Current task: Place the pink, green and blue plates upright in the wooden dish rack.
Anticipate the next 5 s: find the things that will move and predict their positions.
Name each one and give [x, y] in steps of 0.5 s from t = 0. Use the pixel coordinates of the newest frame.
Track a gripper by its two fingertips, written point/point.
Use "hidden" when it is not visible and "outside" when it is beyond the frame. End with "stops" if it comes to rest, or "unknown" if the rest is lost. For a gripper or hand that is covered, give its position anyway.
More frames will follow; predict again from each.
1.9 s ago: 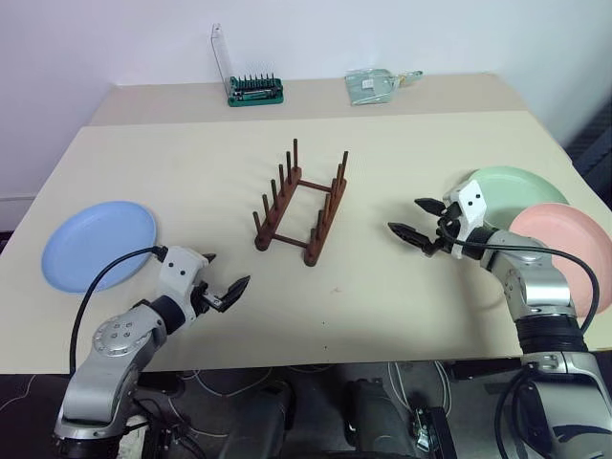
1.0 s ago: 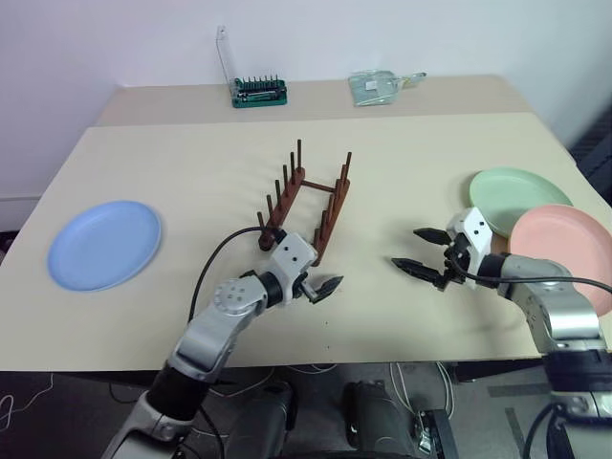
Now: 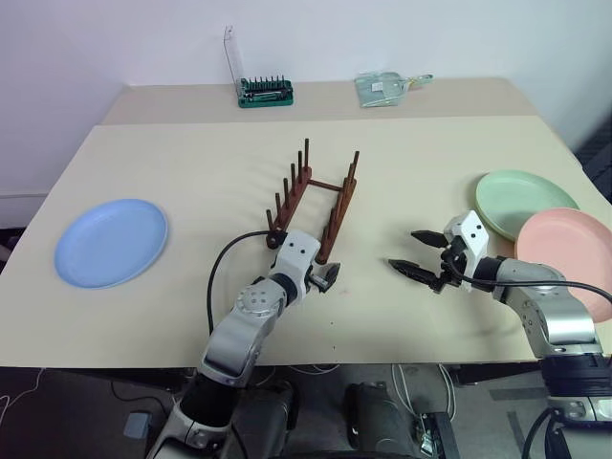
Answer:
wooden dish rack: [314, 208] [328, 203] [345, 220] [368, 224] [387, 224] [383, 222] [371, 204] [364, 188] [379, 188] stops
pink plate: [574, 265] [576, 268] [580, 269] [580, 269] [577, 266] [571, 262] [558, 258] [558, 257] [577, 265] [573, 257] [540, 205]
green plate: [529, 208] [532, 209] [535, 210] [535, 210] [532, 208] [526, 207] [514, 206] [514, 205] [532, 208] stops
blue plate: [111, 243] [113, 243] [114, 242] [114, 242] [111, 243] [108, 246] [104, 251] [101, 252] [114, 245] stops
left gripper: [300, 249]/[340, 263] [315, 250]/[326, 255] [305, 256]/[314, 270] [316, 250]/[320, 266] [328, 230]/[333, 262] [344, 276]/[346, 282] [336, 237]/[339, 239] [317, 223]/[320, 226] [379, 270]/[381, 275] [380, 268]/[382, 273] [362, 257]/[365, 263]
right gripper: [387, 260]/[410, 232] [390, 267]/[413, 239] [381, 259]/[404, 232] [411, 277]/[436, 250] [410, 287]/[437, 259] [424, 273]/[426, 269] [405, 237]/[409, 233] [400, 220]/[404, 217] [482, 263]/[517, 240] [503, 261]/[523, 259] [497, 224]/[504, 220]

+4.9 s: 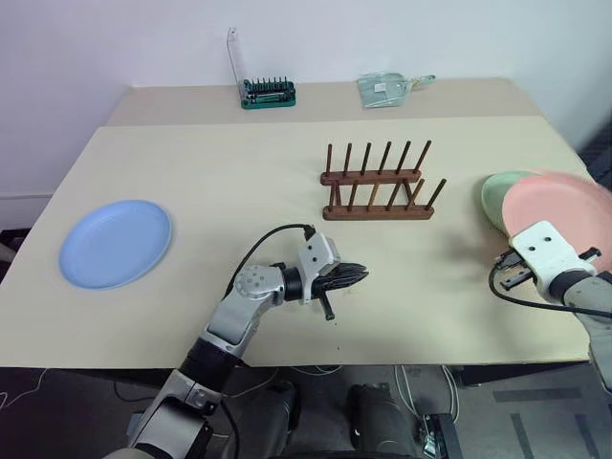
wooden dish rack: [379, 188] [375, 188] [371, 187] [370, 186] [368, 186] [364, 186] stops
pink plate: [564, 228] [445, 113] [422, 107] [426, 134] [423, 143] [419, 147] stops
green plate: [534, 208] [529, 208] [526, 207] [525, 207] [522, 204] [518, 201] [467, 154] [401, 94] [375, 108] [374, 146] [372, 148]
blue plate: [114, 245] [109, 246] [105, 249] [104, 250] [102, 252] [99, 254] [99, 254] [98, 254] stops
left gripper: [366, 268]/[369, 273] [345, 216]/[348, 221] [334, 212]/[336, 217] [336, 216]/[338, 221] [344, 224]/[346, 229] [353, 232]/[355, 238] [333, 233]/[336, 238] [308, 233]/[311, 237] [301, 233]/[304, 237] [295, 221]/[299, 225] [174, 204]/[180, 211]
right gripper: [514, 250]/[520, 245] [432, 124]/[439, 120] [424, 96]/[430, 93] [432, 96]/[437, 93] [452, 149]/[460, 144] [475, 215]/[487, 208] [444, 158]/[451, 153] [399, 86]/[406, 82] [377, 80]/[383, 77] [376, 85]/[393, 71] [328, 150]/[346, 114]

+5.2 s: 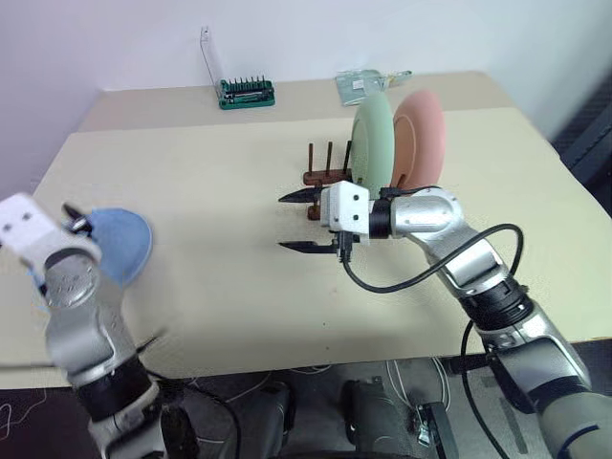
pink plate: [417, 147] [418, 149] [418, 150] [415, 149] [411, 149] [404, 148] [414, 149] [404, 146] [404, 146] [409, 147] [417, 149]
green plate: [373, 148] [375, 150] [376, 151] [372, 150] [368, 150] [361, 149] [371, 150] [361, 148] [361, 148] [367, 149] [377, 150]
blue plate: [94, 255] [95, 251] [132, 241] [192, 203] [232, 177] [250, 158] [283, 65] [302, 109] [310, 134] [326, 144] [349, 155]
left gripper: [65, 205]/[70, 214] [76, 284]/[81, 294] [97, 276]/[101, 284] [140, 220]/[147, 221] [175, 183]/[183, 177] [78, 130]/[117, 102] [199, 219]/[237, 232] [234, 221]/[270, 237] [236, 222]/[272, 239] [242, 222]/[276, 238] [249, 223]/[282, 239]
right gripper: [277, 243]/[277, 200] [286, 270]/[285, 232] [291, 274]/[292, 239] [279, 255]/[280, 226] [268, 235]/[267, 220] [258, 223]/[254, 215] [274, 98]/[282, 92] [295, 96]/[300, 92] [285, 102]/[313, 91] [314, 133]/[348, 98] [374, 170]/[399, 134]

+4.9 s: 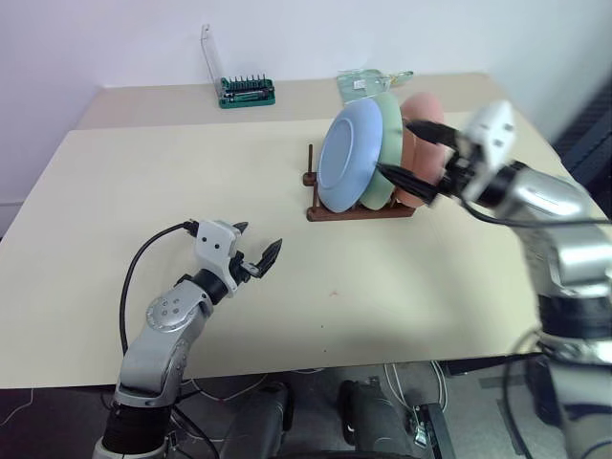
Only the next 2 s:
blue plate: [350, 155] [347, 154] [344, 154] [328, 152] [329, 152]
right gripper: [376, 165]/[404, 124] [369, 188]/[379, 171] [360, 197]/[362, 192] [348, 192]/[351, 186] [377, 210]/[380, 205]

